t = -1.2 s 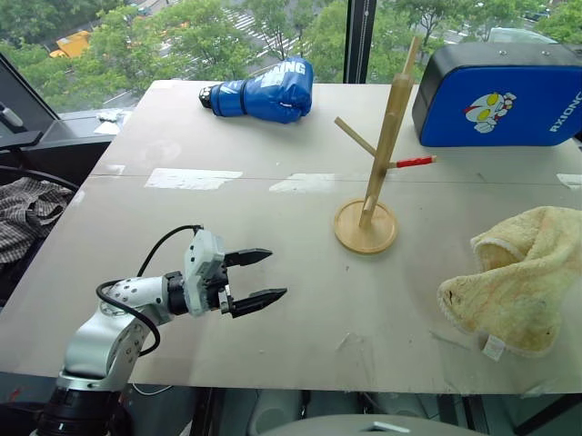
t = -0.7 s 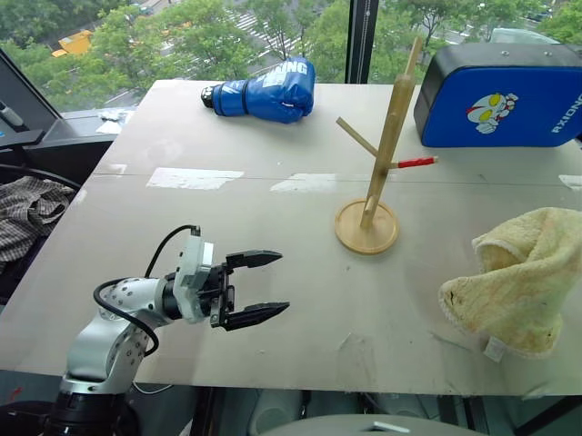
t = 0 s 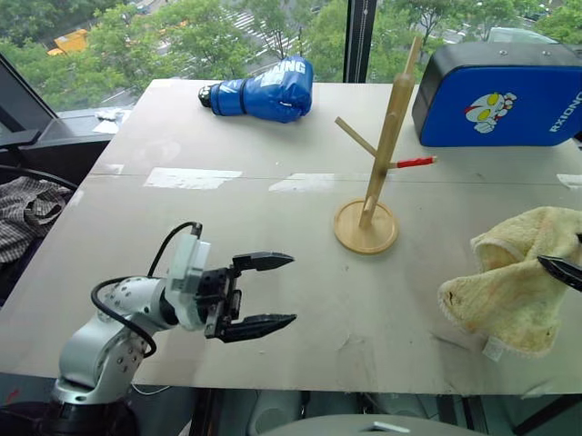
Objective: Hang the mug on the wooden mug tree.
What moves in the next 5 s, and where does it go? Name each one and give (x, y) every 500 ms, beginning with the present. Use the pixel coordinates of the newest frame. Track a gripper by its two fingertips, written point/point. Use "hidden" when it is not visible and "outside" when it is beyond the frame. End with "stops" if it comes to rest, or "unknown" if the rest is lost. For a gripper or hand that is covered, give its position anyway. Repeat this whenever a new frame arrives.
yellow towel: (518, 279) (525, 272) hidden hidden (568, 242) stops
pale pink ribbed mug: hidden hidden hidden (526, 257) (526, 257) (526, 257) (519, 256) (506, 252) (496, 248) (489, 237) (481, 210)
left gripper: (295, 260)/(296, 316) (296, 262)/(301, 319) (294, 257)/(300, 312) (294, 253)/(301, 307) (298, 256)/(305, 314) (300, 261)/(307, 320) (298, 256)/(304, 313) (294, 254)/(300, 310) (289, 252)/(297, 308) (290, 249)/(298, 305) (286, 248)/(295, 302)
right gripper: (576, 234)/(537, 257) (562, 236)/(544, 245) outside outside outside outside (562, 238)/(552, 256) (540, 223)/(531, 249) (519, 229)/(516, 243) (514, 229)/(511, 241) (509, 193)/(506, 205)

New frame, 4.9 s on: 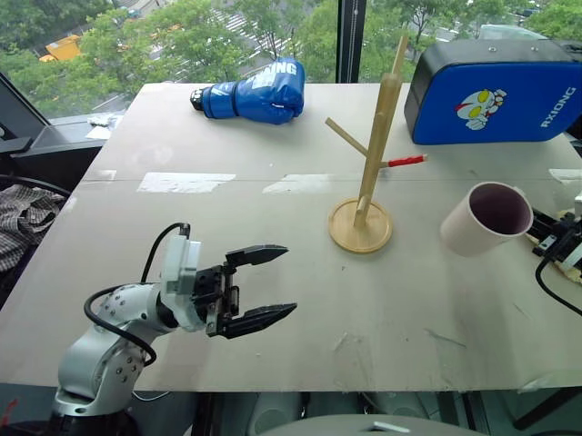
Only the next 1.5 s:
pale pink ribbed mug: (486, 218) (454, 205) (421, 200) (398, 198)
left gripper: (288, 250)/(297, 305) (274, 241)/(288, 293) (260, 233)/(280, 282) (256, 228)/(279, 274)
right gripper: (514, 206)/(510, 218) (482, 181)/(478, 195) (448, 167)/(443, 181) (428, 151)/(423, 178)

